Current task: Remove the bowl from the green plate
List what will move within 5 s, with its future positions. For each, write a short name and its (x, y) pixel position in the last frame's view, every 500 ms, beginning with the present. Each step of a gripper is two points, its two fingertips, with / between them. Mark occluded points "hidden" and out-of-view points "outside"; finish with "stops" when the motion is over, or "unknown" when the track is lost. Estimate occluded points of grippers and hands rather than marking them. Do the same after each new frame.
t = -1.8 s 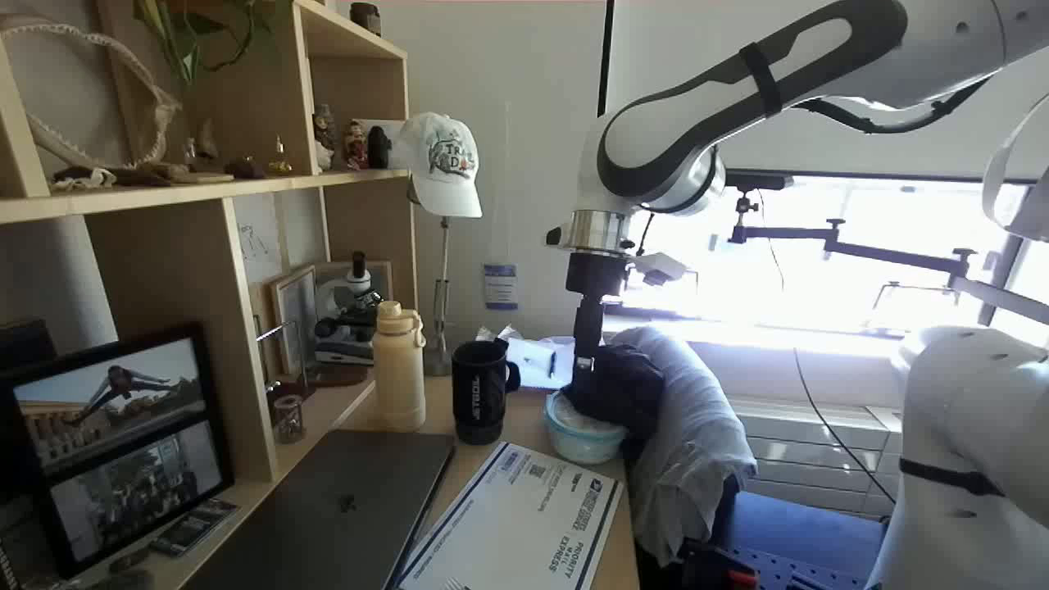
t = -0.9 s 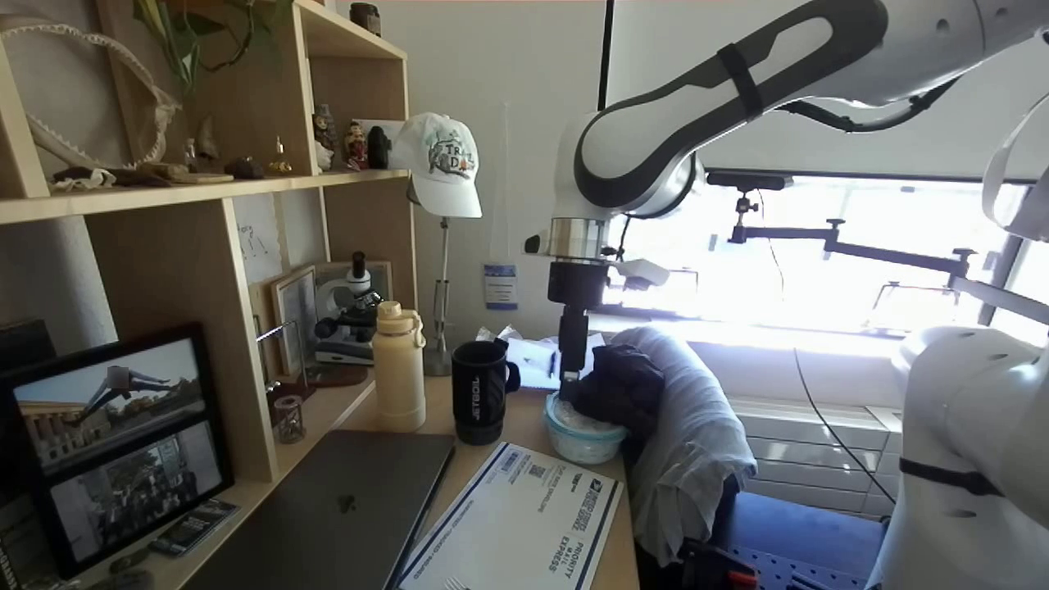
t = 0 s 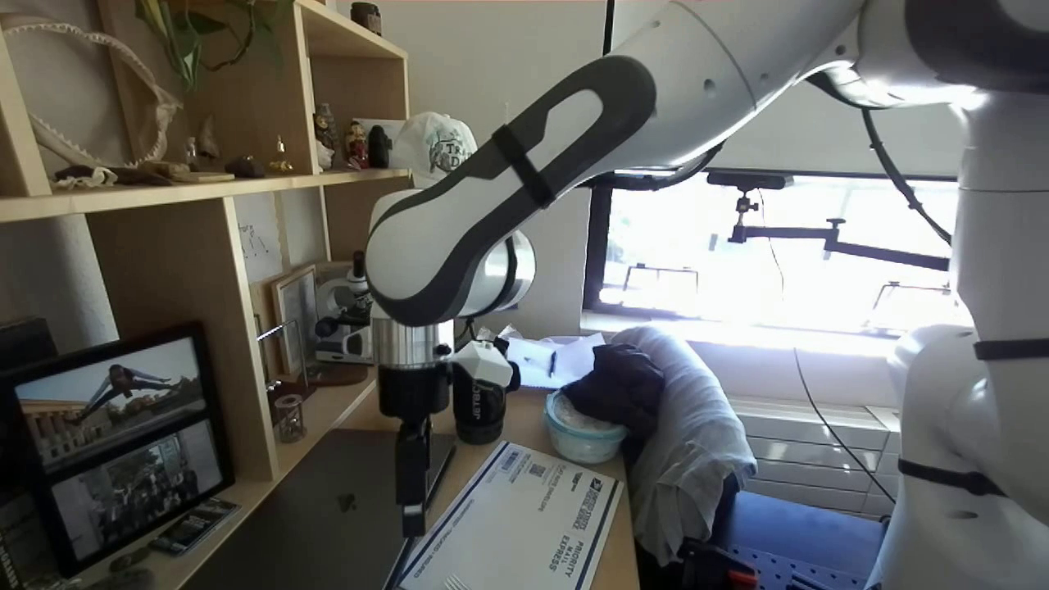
bowl with dark patterned rim: hidden hidden hidden hidden hidden hidden (434, 587) (393, 582) (325, 576) (272, 577) (231, 581)
gripper: (419, 489)/(416, 529) (391, 574)/outside outside outside outside outside outside outside (336, 554)/(336, 556) (285, 559)/(285, 563) (240, 568)/(240, 572)

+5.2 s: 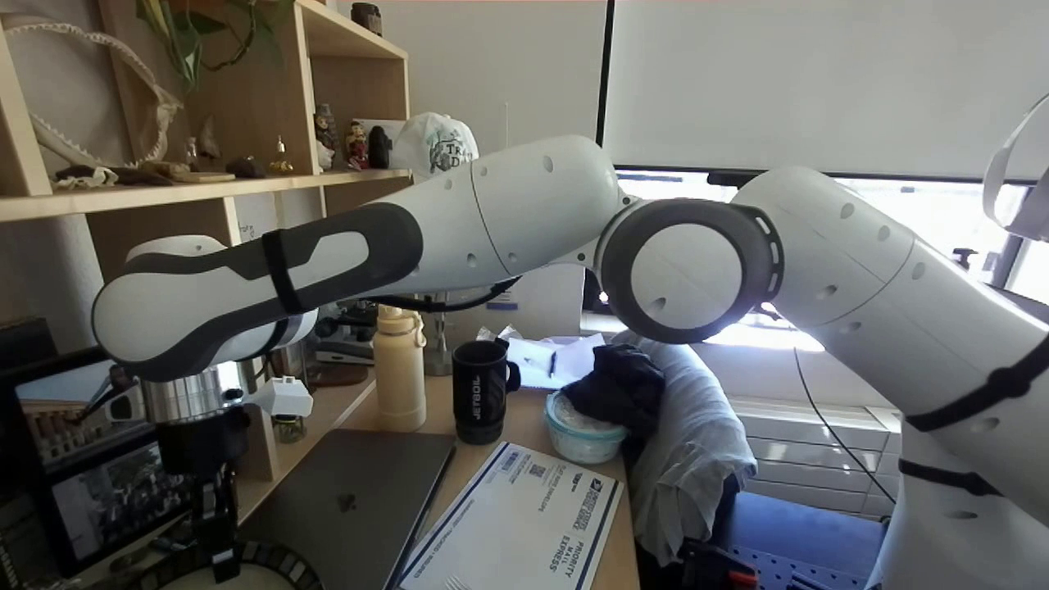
gripper: (228, 571)/(228, 576) outside outside outside outside outside outside outside (218, 586)/outside (217, 560)/outside (232, 514)/(188, 555)

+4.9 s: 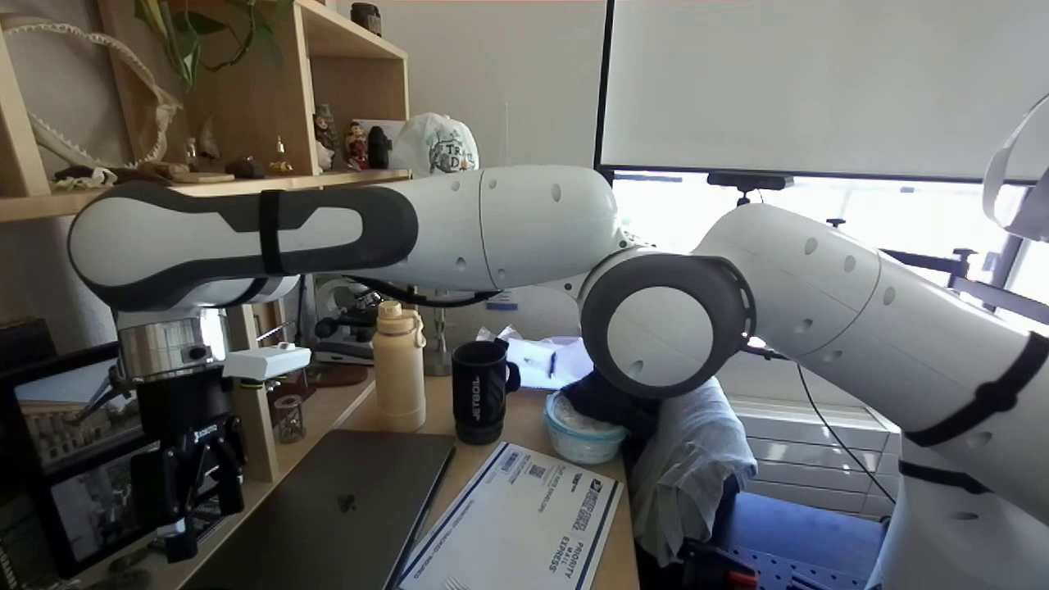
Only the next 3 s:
gripper: (227, 514)/(182, 556) (254, 508)/(212, 547) (278, 488)/(237, 523) (327, 478)/(289, 509) (344, 452)/(311, 488) (390, 435)/(368, 475) (408, 417)/(387, 458)

